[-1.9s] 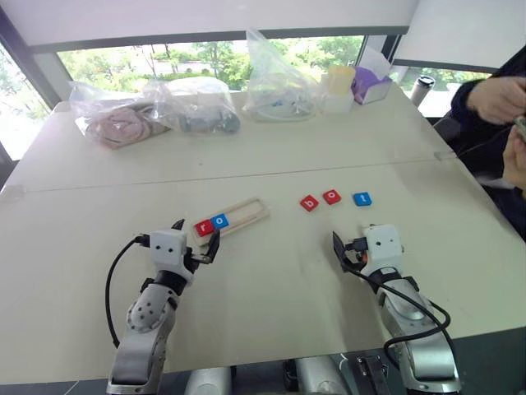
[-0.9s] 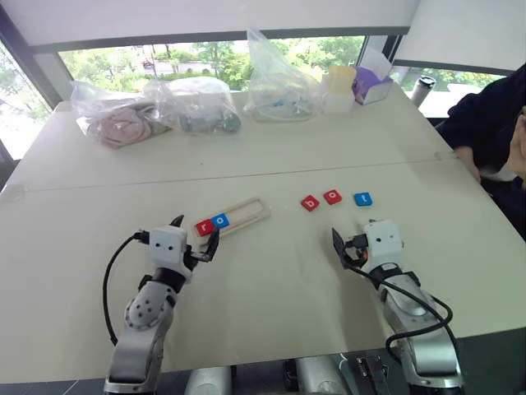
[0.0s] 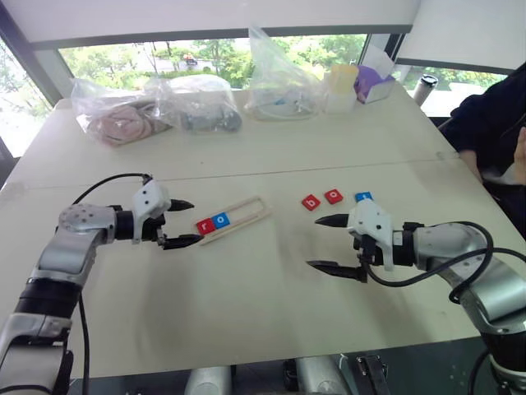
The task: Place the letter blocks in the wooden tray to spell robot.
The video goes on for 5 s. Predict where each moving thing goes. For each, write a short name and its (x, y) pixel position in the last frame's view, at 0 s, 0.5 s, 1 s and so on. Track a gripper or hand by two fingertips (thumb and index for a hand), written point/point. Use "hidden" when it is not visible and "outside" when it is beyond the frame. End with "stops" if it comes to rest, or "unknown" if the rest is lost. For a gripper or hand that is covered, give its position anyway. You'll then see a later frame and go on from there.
wooden tray: (233, 220) (231, 221) (233, 220) (235, 223) (271, 255) (279, 263) (279, 263) (272, 263) stops
red letter r block: (205, 226) (204, 227) (206, 226) (208, 229) (240, 255) (250, 261) (249, 262) (241, 263) stops
blue letter o block: (220, 220) (219, 221) (221, 220) (223, 224) (257, 253) (267, 260) (267, 261) (259, 261) stops
red letter b block: (311, 202) (309, 202) (311, 202) (311, 202) (311, 202) (311, 202) (311, 202) (301, 202) (300, 202) (301, 205) (320, 228)
red letter o block: (334, 197) (332, 196) (334, 197) (334, 197) (334, 197) (334, 197) (334, 197) (323, 195) hidden hidden (325, 194)
smartphone: hidden (523, 135) (524, 133) (524, 131) (523, 133) (523, 132) (523, 132) (512, 126) stops
left gripper: (195, 206)/(205, 237) (203, 214)/(211, 244) (204, 215)/(214, 244) (205, 219)/(214, 245) (241, 242)/(243, 274) (250, 248)/(252, 281) (249, 247)/(253, 283) (198, 256)/(202, 293) (201, 240)/(210, 276) (213, 227)/(224, 263) (224, 225)/(234, 263)
right gripper: (306, 262)/(314, 222) (305, 269)/(312, 229) (302, 266)/(312, 225) (302, 264)/(313, 223) (304, 261)/(314, 222) (304, 260)/(315, 221) (303, 259)/(315, 219) (292, 227)/(313, 200) (285, 212)/(306, 194) (290, 210)/(307, 198) (311, 230)/(326, 221)
hand on the left: (479, 174)/(482, 183) (476, 171)/(478, 179) (478, 170)/(479, 179) (478, 170)/(479, 179) (479, 171)/(480, 179) (479, 172)/(481, 180) (480, 171)/(481, 180) (489, 124)/(497, 126) (489, 117)/(497, 119) (493, 118)/(500, 123) (495, 117)/(503, 122)
hand on the right: (522, 142)/(524, 128) (517, 142)/(513, 128) (519, 144)/(516, 129) (519, 142)/(515, 127) (517, 143)/(513, 129) (518, 142)/(514, 128) (516, 142)/(513, 127) (502, 132)/(498, 118) stops

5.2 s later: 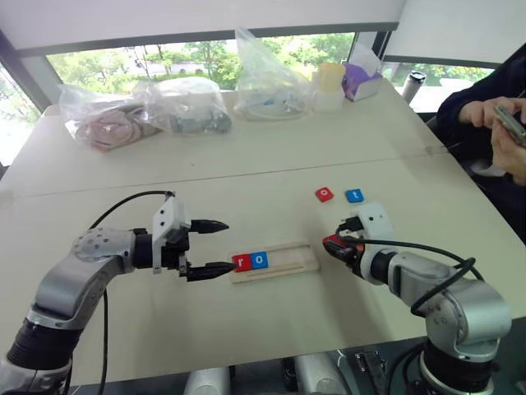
red letter b block: (332, 243) (339, 247) (344, 247) (343, 246) (324, 245) (285, 259) (277, 258) stops
smartphone: (511, 126) (513, 126) (512, 127) (513, 127) (514, 128) (514, 129) (514, 128) (515, 129) (515, 129) (512, 134) (514, 137)
left gripper: (229, 226)/(238, 265) (233, 226)/(242, 265) (234, 225)/(243, 264) (235, 225)/(245, 264) (235, 228)/(244, 268) (234, 237)/(242, 278) (235, 237)/(244, 278) (236, 236)/(245, 277) (236, 235)/(246, 276) (238, 235)/(247, 276) (242, 234)/(251, 275)
right gripper: (323, 244)/(339, 235) (329, 254)/(344, 233) (334, 260)/(347, 228) (338, 256)/(346, 234) (324, 255)/(327, 236) (286, 269)/(285, 249) (278, 268)/(277, 249) (278, 271)/(275, 246) (279, 279)/(272, 239) (283, 217)/(294, 186) (311, 196)/(332, 180)
hand on the right: (500, 132)/(496, 120) (501, 132)/(498, 121) (501, 133)/(497, 121) (502, 133)/(498, 121) (502, 133)/(498, 121) (502, 134)/(499, 122) (503, 134)/(500, 122) (504, 134)/(500, 123) (503, 134)/(500, 123) (500, 138)/(496, 128) (503, 142)/(500, 131)

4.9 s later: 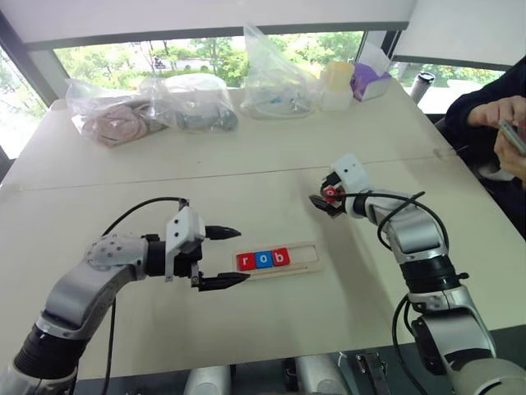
red letter o block: (330, 194) (332, 196) (340, 225) (345, 248) (346, 250) (347, 249) (342, 244) (308, 252) (299, 253) stops
right gripper: (309, 196)/(330, 178) (319, 196)/(337, 188) (331, 225)/(346, 218) (335, 247)/(352, 237) (335, 245)/(355, 217) (344, 263)/(344, 228) (342, 254)/(342, 235) (308, 262)/(308, 242) (300, 263)/(300, 243) (298, 263)/(299, 244) (308, 252)/(311, 216)

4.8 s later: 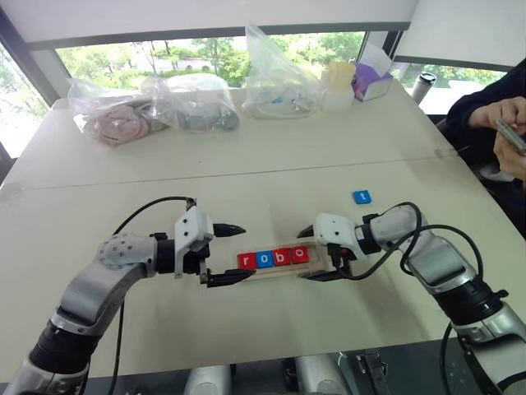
blue letter t block: (362, 197) hidden (362, 197) (363, 211) (358, 237) (355, 250) (356, 250) (355, 251) (334, 251) (317, 252) (313, 252)
right gripper: (301, 276)/(297, 237) (318, 216)/(332, 186) (341, 199)/(361, 185) (353, 211)/(372, 205) (342, 236)/(366, 224) (340, 254)/(362, 228) (350, 265)/(355, 232) (352, 262)/(353, 240) (332, 261)/(333, 242) (315, 261)/(316, 242) (310, 262)/(311, 243)

